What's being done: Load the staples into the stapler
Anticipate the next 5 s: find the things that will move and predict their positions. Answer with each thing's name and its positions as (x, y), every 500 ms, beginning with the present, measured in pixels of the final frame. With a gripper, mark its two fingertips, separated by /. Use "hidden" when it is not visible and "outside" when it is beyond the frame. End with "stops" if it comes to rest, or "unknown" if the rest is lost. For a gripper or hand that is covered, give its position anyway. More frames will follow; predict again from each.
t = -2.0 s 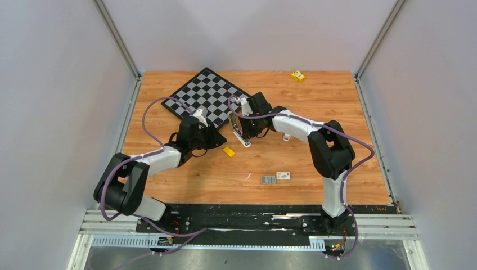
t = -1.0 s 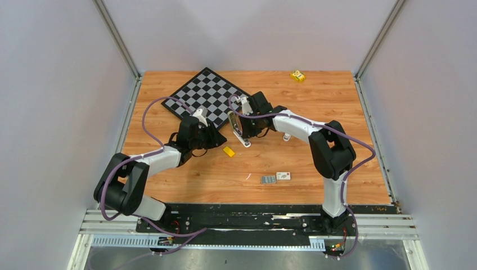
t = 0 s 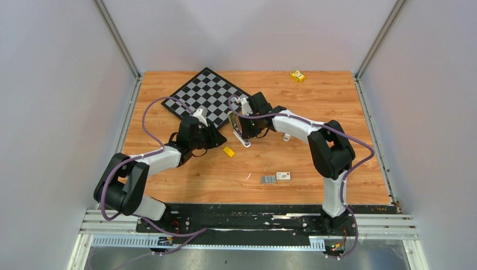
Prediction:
robot's left gripper: (221, 140)/(226, 139) (221, 140)/(226, 139) (221, 140)/(226, 139) (221, 140)/(226, 139) (222, 131)/(228, 130) (223, 112)/(230, 110) (228, 113)/(235, 112) (234, 113)/(238, 112) (235, 116)/(240, 115) (234, 118)/(239, 117) (235, 123)/(240, 122)

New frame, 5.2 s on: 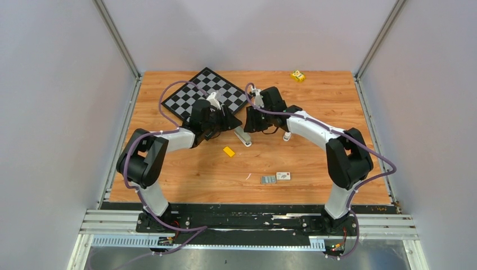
robot's left gripper: (236, 123)/(242, 122) (240, 129)/(244, 128) (239, 128)/(244, 128) (239, 128)/(244, 128) (238, 129)/(244, 128) (238, 128)/(244, 128) (235, 133)/(242, 133) (235, 135)/(242, 134) (236, 133)/(243, 133) (221, 111)/(235, 114) (198, 128)/(216, 133)
robot's right gripper: (244, 130)/(249, 129) (247, 136)/(249, 136) (246, 137)/(249, 136) (246, 137)/(249, 136) (248, 141)/(250, 140) (251, 150)/(253, 150) (251, 142)/(256, 141) (248, 141)/(251, 141) (251, 147)/(256, 147) (261, 130)/(280, 125) (291, 139)/(313, 138)

